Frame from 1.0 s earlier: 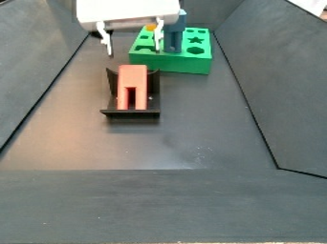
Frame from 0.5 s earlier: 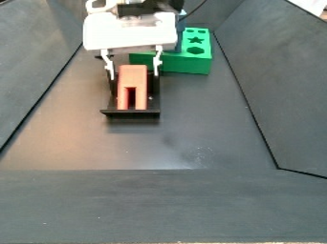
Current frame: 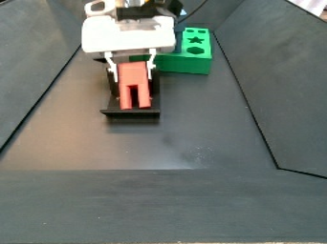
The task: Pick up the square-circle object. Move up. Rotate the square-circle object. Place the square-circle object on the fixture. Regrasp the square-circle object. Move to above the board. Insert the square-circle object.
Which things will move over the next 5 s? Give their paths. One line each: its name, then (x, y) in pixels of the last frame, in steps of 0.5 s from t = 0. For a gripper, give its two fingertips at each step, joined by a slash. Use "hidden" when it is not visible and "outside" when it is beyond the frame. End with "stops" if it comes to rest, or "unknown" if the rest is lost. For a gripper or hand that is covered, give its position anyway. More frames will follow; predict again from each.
red two-pronged square-circle block: (134, 84) (132, 60) (131, 23) (130, 3) hidden hidden hidden hidden hidden hidden hidden
gripper: (126, 83)/(143, 82) (124, 56)/(143, 56) (121, 19)/(143, 20) outside outside outside outside outside outside outside outside

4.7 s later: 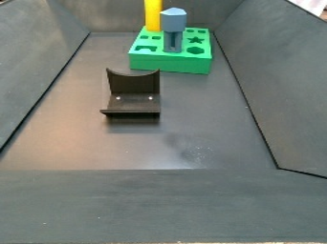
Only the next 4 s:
red two-pronged square-circle block: hidden hidden hidden (192, 5) (196, 9) (199, 13) (199, 14) (197, 15) (197, 16)
gripper: outside outside outside outside (191, 8)/(202, 7) (193, 11)/(204, 10) (193, 11)/(204, 10) (190, 13)/(201, 12) (189, 16)/(200, 16)

